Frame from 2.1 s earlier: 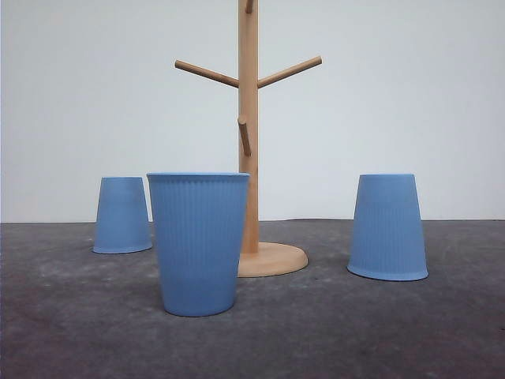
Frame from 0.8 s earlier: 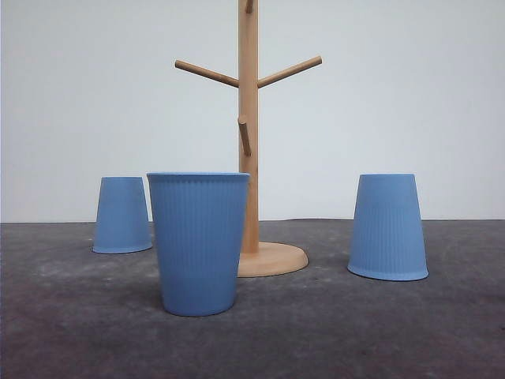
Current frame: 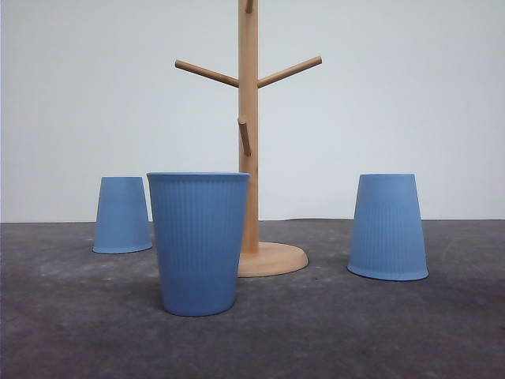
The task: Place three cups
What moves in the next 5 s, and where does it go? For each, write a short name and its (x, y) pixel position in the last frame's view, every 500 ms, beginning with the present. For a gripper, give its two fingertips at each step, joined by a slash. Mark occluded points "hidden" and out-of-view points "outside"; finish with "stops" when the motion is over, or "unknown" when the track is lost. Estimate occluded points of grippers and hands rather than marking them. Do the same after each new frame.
blue ribbed cup: (122, 215) (122, 215) (122, 215) (122, 215) (122, 215) (122, 215) (122, 215) (121, 207) (115, 149) (121, 117) (130, 78)
left gripper: outside (0, 38)/(15, 13) (0, 81)/(34, 57) (42, 142)/(104, 124) (90, 173)/(144, 161) (98, 198)/(150, 188) (101, 213)/(151, 203) (99, 201)/(143, 195) (91, 148)/(135, 132) (98, 123)/(136, 93) (111, 93)/(138, 49)
right gripper: outside (498, 43)/(503, 83) (495, 42)/(503, 82) (489, 39)/(503, 79) (483, 36)/(503, 77) stops

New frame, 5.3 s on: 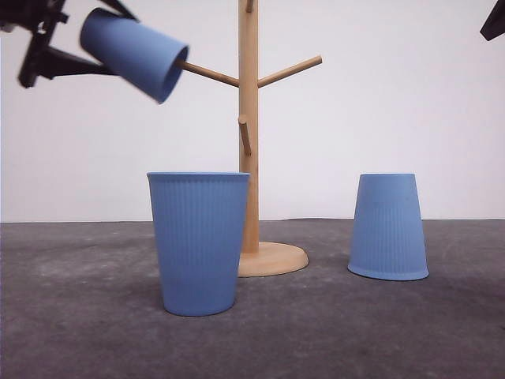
blue ribbed cup: (136, 55) (153, 67) (170, 78) (187, 89) stops
blue ribbed cup: (387, 227) (387, 227) (387, 227) (387, 227) (387, 227) (387, 227) (387, 227) (388, 227) (388, 227) (385, 123) (386, 33)
left gripper: (118, 74)/(140, 22) (134, 86)/(158, 29) (150, 97)/(176, 36) (166, 108)/(195, 43) (128, 82)/(167, 17) (52, 86)/(93, 40) (0, 107)/(32, 79) (0, 108)/(29, 80) (0, 108)/(29, 80) (0, 108)/(30, 80) (0, 107)/(34, 76)
right gripper: (484, 36)/(503, 77) (484, 36)/(503, 77) (484, 36)/(503, 77) (484, 36)/(503, 77) (484, 36)/(503, 77) (480, 44)/(503, 84) (428, 89)/(477, 121) (375, 143)/(441, 163) (362, 194)/(420, 199) (364, 91)/(420, 113) (381, 5)/(417, 35)

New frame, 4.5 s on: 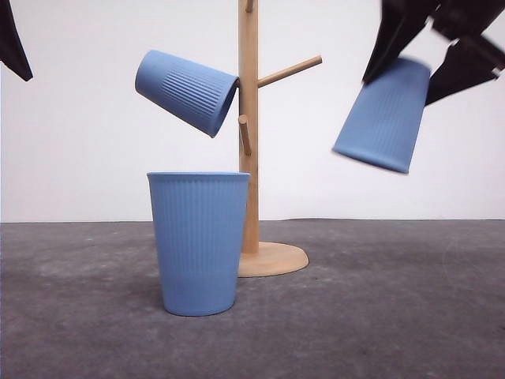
blue ribbed cup: (384, 115) (387, 28) (328, 63) (318, 74) (311, 77) (310, 88) stops
left gripper: (0, 108)/(30, 80) (0, 107)/(35, 76) (0, 106)/(36, 74) (0, 106)/(36, 74) (0, 104)/(39, 72) (0, 104)/(39, 72) (0, 104)/(39, 72) (2, 105)/(43, 72) (9, 110)/(61, 73) (77, 161)/(134, 127) (123, 227)/(169, 200)
right gripper: (365, 82)/(420, 107) (383, 0)/(417, 30) (327, 23)/(359, 72) (317, 36)/(347, 84) (310, 39)/(341, 87) (311, 45)/(348, 95) (317, 31)/(355, 86) (366, 22)/(401, 73) (447, 94)/(483, 131) (476, 117)/(503, 149) (477, 118)/(503, 150)

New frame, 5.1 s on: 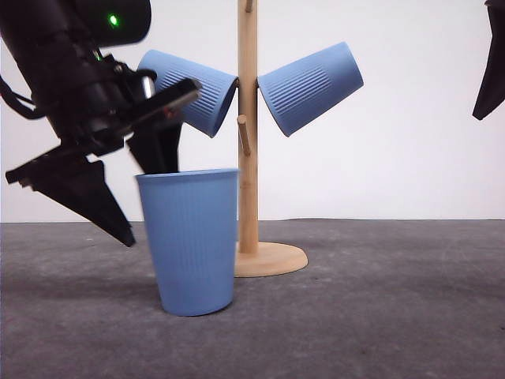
blue ribbed cup: (190, 240) (204, 133) (256, 64) (307, 0) (327, 0) (387, 0) (378, 42) (335, 103) (296, 67) (256, 87) (215, 106)
left gripper: (131, 244)/(172, 220) (162, 159)/(193, 130) (207, 77)/(234, 63) (250, 0)/(274, 0) (264, 0)/(284, 0) (252, 24)/(264, 0) (189, 5)/(205, 0) outside outside outside outside
right gripper: (477, 118)/(503, 150) (444, 77)/(498, 122) (392, 37)/(420, 76) (343, 0)/(347, 32) (343, 0)/(344, 23) (387, 0)/(405, 43) (385, 30)/(423, 106) (306, 60)/(335, 175) (280, 7)/(265, 105) (233, 29)/(223, 115) (186, 51)/(181, 126)

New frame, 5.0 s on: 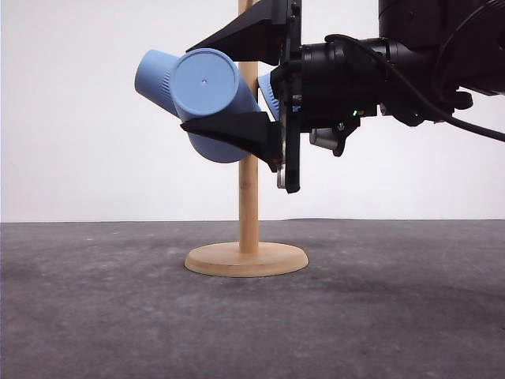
blue ribbed cup: (215, 106) (234, 127) (250, 140) (246, 146) (245, 152) (247, 153) (239, 154) stops
right gripper: (186, 51)/(181, 126) (210, 74)/(204, 144) (225, 90)/(221, 155) (223, 86)/(219, 156) (218, 73)/(214, 150) (215, 61)/(211, 143) (268, 15)/(262, 56) outside outside outside outside

